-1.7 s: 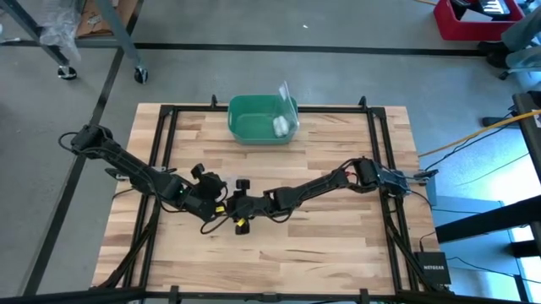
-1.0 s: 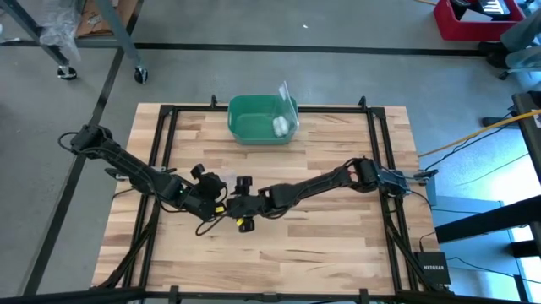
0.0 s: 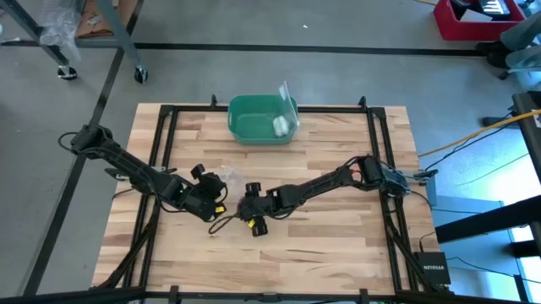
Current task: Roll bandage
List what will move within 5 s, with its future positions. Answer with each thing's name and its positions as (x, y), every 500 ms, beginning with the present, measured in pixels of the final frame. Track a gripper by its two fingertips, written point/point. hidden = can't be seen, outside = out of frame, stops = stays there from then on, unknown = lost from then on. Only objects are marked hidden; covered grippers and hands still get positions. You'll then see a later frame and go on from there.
purple bandage roll: (242, 203) (239, 196) (236, 191) (237, 187) (238, 183) (239, 180) (238, 183) (237, 186) (235, 189) (232, 192) (234, 199)
clear plastic bag: (230, 183) (229, 182) (229, 181) (229, 180) (230, 178) (230, 177) (230, 175) (230, 174) (229, 181) (229, 187) (232, 197)
robot's left gripper: (226, 184)/(226, 184) (226, 184)/(226, 184) (226, 185)/(226, 186) (228, 185)/(229, 186) (229, 189)/(229, 189) (228, 188)/(228, 189) (228, 186)/(228, 186) (229, 185)/(230, 185) (232, 191)/(232, 192) (233, 199)/(233, 199) (230, 204)/(230, 204)
robot's right gripper: (245, 219)/(243, 204) (247, 213)/(247, 211) (233, 194)/(234, 193) (236, 192)/(236, 190) (236, 185)/(236, 184) (237, 185)/(237, 183) (237, 187)/(237, 186) (236, 191)/(237, 190) (231, 192)/(232, 191) (231, 209)/(232, 196) (251, 221)/(249, 204)

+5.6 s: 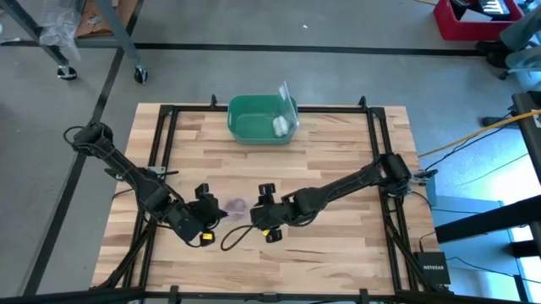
purple bandage roll: (236, 208) (236, 220) (235, 218) (236, 216) (237, 213) (235, 213) (234, 214) (234, 215) (234, 213) (236, 211) hidden
robot's left gripper: (228, 214)/(228, 214) (227, 214)/(227, 214) (228, 213)/(228, 213) (228, 213)/(228, 213) (229, 212)/(229, 213) (223, 207)/(224, 214) (209, 207)/(210, 215) (212, 208)/(213, 215) (213, 212)/(213, 212) stops
robot's right gripper: (256, 219)/(255, 207) (254, 227)/(253, 215) (246, 221)/(246, 209) (253, 224)/(252, 212) (245, 213)/(246, 208) (252, 209)/(252, 209) (252, 210)/(252, 210) (252, 210)/(252, 210) (253, 211)/(253, 210) (242, 213)/(243, 202) (217, 217)/(217, 205)

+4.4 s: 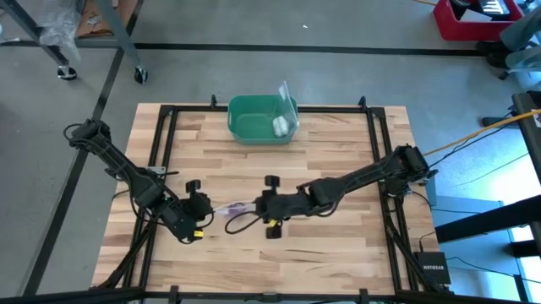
robot's right gripper: (254, 212)/(254, 203) (216, 216)/(216, 204) (217, 212)/(217, 205) (217, 209)/(217, 208) (225, 209)/(225, 208) (218, 212)/(218, 205) (217, 213)/(216, 207) (217, 212)/(217, 209) (217, 215)/(217, 208) (217, 213)/(217, 209) (219, 210)/(219, 208)

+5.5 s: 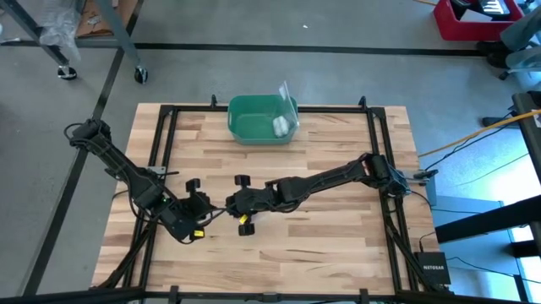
purple bandage roll: (250, 212) (250, 212) (252, 212) (259, 211) (257, 211) (250, 211) (242, 213) (234, 214) (232, 215) (229, 217) (223, 217)
clear plastic bag: (246, 212) (247, 212) (249, 211) (256, 211) (254, 210) (247, 210) (241, 211) (235, 212) (232, 213) (230, 214) (226, 213)
robot's left gripper: (216, 209)/(216, 209) (224, 201)/(225, 207) (228, 204)/(228, 204) (223, 186)/(223, 187) (225, 201)/(226, 202) (229, 198)/(231, 207) (232, 205)/(232, 206) (230, 208)/(230, 208) (229, 208)/(229, 208) (229, 208)/(229, 208) (225, 207)/(225, 207)
robot's right gripper: (226, 208)/(226, 206) (227, 208)/(227, 206) (227, 208)/(227, 206) (235, 203)/(235, 200) (234, 201)/(235, 199) (227, 205)/(227, 203) (225, 205)/(225, 203) (226, 204)/(226, 195) (223, 208)/(223, 200) (225, 205)/(225, 203) (232, 206)/(232, 204)

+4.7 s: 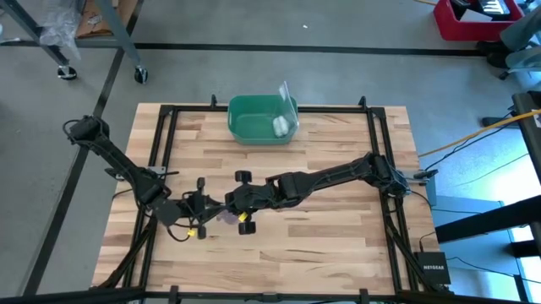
purple bandage roll: (227, 217) (220, 217) (212, 216) stops
clear plastic bag: (228, 214) (224, 213) (219, 213) stops
robot's right gripper: (227, 205)/(227, 203) (234, 206)/(234, 205) (248, 209)/(248, 204) (248, 221)/(248, 212) (229, 214)/(230, 204) (235, 211)/(235, 201) (230, 213)/(230, 204) (229, 212)/(229, 203) (225, 210)/(226, 201) (225, 208)/(226, 205) (228, 209)/(228, 208)

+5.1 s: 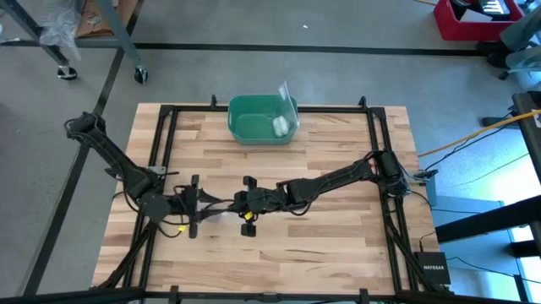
purple bandage roll: (211, 215) (211, 214) (211, 213) (211, 215) (212, 222) (209, 231) (208, 237) stops
clear plastic bag: (216, 214) (216, 214) (216, 213) (219, 218) (224, 228) (223, 231) (222, 233) (220, 234) (221, 237) stops
robot's left gripper: (223, 203)/(223, 210) (230, 204)/(230, 212) (230, 205)/(230, 205) (229, 196)/(229, 196) (229, 206)/(229, 207) (231, 209)/(231, 216) (235, 217)/(234, 217) (236, 211)/(236, 211) (233, 210)/(233, 211) (235, 217)/(234, 225) (237, 222)/(237, 223)
robot's right gripper: (228, 209)/(228, 208) (228, 209)/(228, 208) (228, 210)/(229, 207) (234, 217)/(234, 216) (234, 218)/(234, 216) (235, 218)/(235, 216) (235, 219)/(235, 217) (235, 222)/(235, 220) stops

